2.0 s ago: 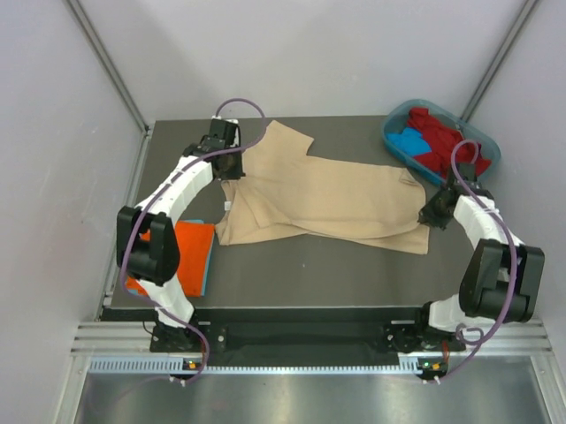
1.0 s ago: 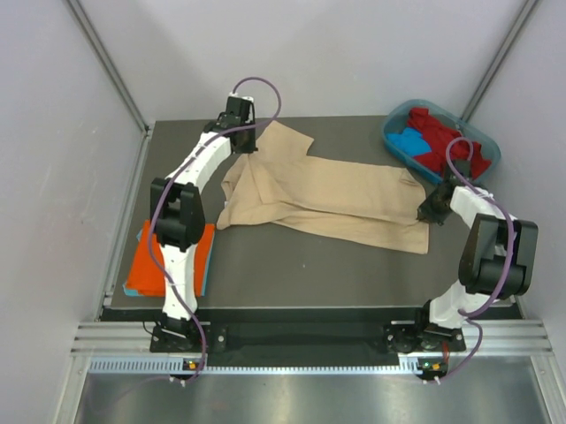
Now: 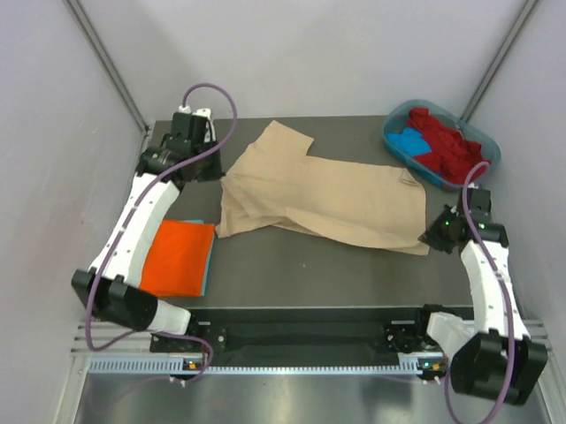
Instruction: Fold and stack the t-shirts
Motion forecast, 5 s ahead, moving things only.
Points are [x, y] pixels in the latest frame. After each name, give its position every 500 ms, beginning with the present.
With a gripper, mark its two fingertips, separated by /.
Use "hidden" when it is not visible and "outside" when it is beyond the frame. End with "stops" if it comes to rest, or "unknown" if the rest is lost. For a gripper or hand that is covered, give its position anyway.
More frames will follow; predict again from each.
beige t-shirt: [320, 193] [319, 203] [319, 210] [320, 206] [320, 198] [320, 197] stops
robot's left gripper: [221, 173]/[221, 173] [207, 220]/[207, 220] [205, 241]/[205, 241] [215, 220]/[215, 220] [233, 182]/[233, 182] [242, 172]/[242, 172] [245, 164]/[245, 164] [243, 168]/[244, 168] [235, 183]/[254, 184] [238, 229]/[259, 230] [241, 234]/[262, 234]
robot's right gripper: [423, 239]/[423, 239] [421, 265]/[421, 265] [421, 272]/[421, 272] [422, 266]/[422, 266] [426, 247]/[426, 247] [426, 242]/[426, 242] [427, 236]/[427, 236] [428, 223]/[431, 225] [424, 233]/[432, 240] [421, 246]/[428, 254] [428, 248]/[434, 255]

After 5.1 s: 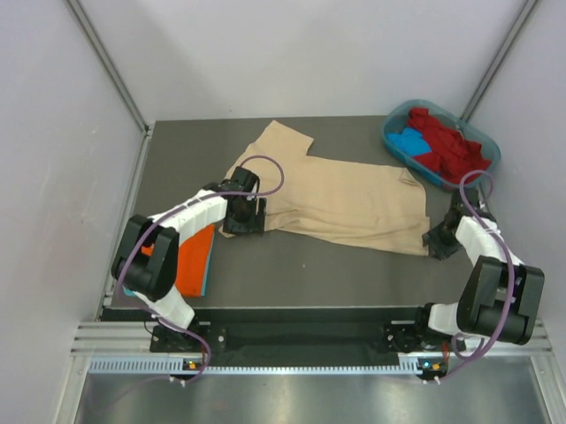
beige t-shirt: [321, 193] [322, 194] [324, 196] [331, 206] stops
robot's left gripper: [240, 234]/[261, 234] [236, 233]/[256, 233] [241, 235]/[241, 235] [239, 245]/[241, 245] [239, 220]/[253, 219] [240, 189]/[250, 183] [242, 191]/[251, 183] [247, 190]/[255, 183] [251, 192]/[257, 187] [255, 192]/[255, 192] [259, 187]/[259, 187]
robot's right gripper: [427, 247]/[434, 255] [422, 243]/[428, 252] [434, 254]/[434, 254] [444, 264]/[444, 264] [444, 239]/[450, 245] [313, 205]/[322, 200] [265, 235]/[270, 226] [265, 235]/[269, 226] [269, 240]/[274, 232] [273, 231]/[273, 231] [280, 220]/[280, 220]

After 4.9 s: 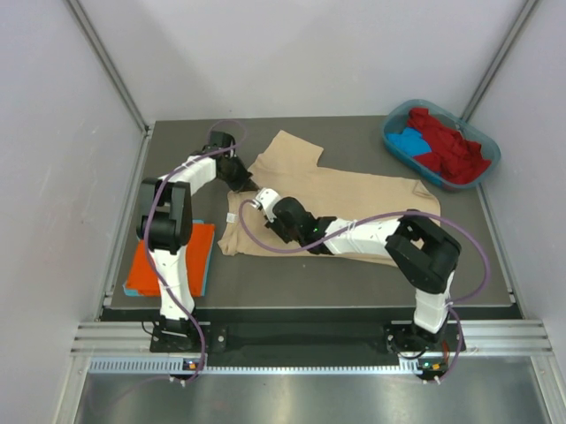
robot's left gripper: [258, 188]/[258, 188] [265, 171]/[265, 171] [268, 170]/[268, 170] [264, 172]/[264, 172] [258, 172]/[258, 172] [252, 173]/[252, 173] [232, 187]/[242, 184] [245, 236]/[255, 234] [231, 238]/[242, 235] [222, 235]/[234, 232] [230, 249]/[239, 247]
robot's right gripper: [279, 225]/[279, 225] [295, 206]/[295, 206] [301, 201]/[301, 201] [308, 196]/[308, 196] [309, 191]/[309, 191] [305, 189]/[308, 189] [362, 207]/[376, 213] [405, 255]/[415, 265] [409, 264]/[418, 274] [420, 262]/[420, 262] [437, 266]/[437, 266]

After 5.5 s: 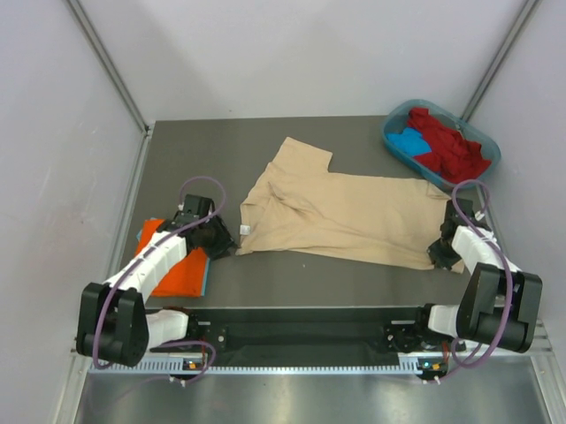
robot's left gripper: [230, 253]/[239, 247] [230, 257]/[238, 250] [232, 258]/[239, 246] [235, 261]/[239, 250] [240, 255]/[241, 254] [230, 238]/[230, 238] [227, 233]/[232, 229] [244, 205]/[250, 201] [248, 212]/[253, 207] stops
robot's right gripper: [438, 266]/[438, 266] [439, 265]/[439, 265] [439, 265]/[439, 265] [439, 265]/[439, 265] [439, 264]/[439, 264] [445, 263]/[445, 263] [443, 264]/[446, 269] [393, 207]/[405, 211] [303, 194]/[311, 189] [296, 204]/[301, 199] [301, 199]/[301, 199]

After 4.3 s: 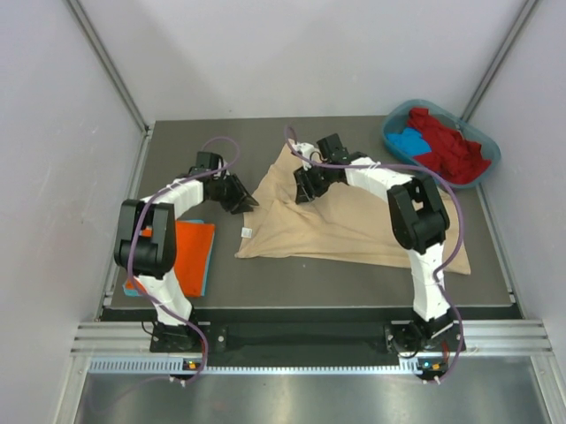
robot's left gripper: [253, 209]/[258, 204] [251, 214]/[256, 210] [251, 214]/[256, 209] [265, 211]/[270, 208] [275, 223]/[280, 221] stops
robot's right gripper: [296, 203]/[303, 198] [298, 200]/[298, 200] [295, 197]/[300, 193] [298, 201]/[303, 197] [299, 202]/[305, 197] [302, 202]/[303, 201] [307, 200]/[307, 200] [303, 199]/[308, 197] [302, 205]/[305, 204] [306, 203]/[307, 203] [311, 195]/[311, 195]

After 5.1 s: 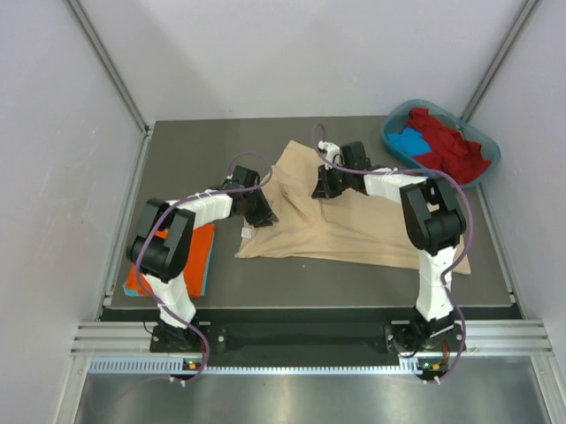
robot's left gripper: [271, 223]/[276, 220] [270, 223]/[275, 220] [262, 214]/[269, 210] [268, 219]/[274, 215] [250, 230]/[257, 226] [274, 192]/[281, 188] [274, 201]/[280, 197] [274, 201]/[280, 198] [276, 200]/[276, 200] [276, 200]/[276, 200] [278, 197]/[282, 195]
robot's right gripper: [312, 196]/[312, 196] [327, 190]/[327, 190] [348, 191]/[357, 192] [444, 214]/[451, 222] [453, 233]/[459, 242] [429, 228]/[436, 235] [411, 225]/[417, 232] [400, 231]/[404, 235] [400, 235]/[403, 238] [404, 234]/[407, 238] [413, 234]/[416, 238]

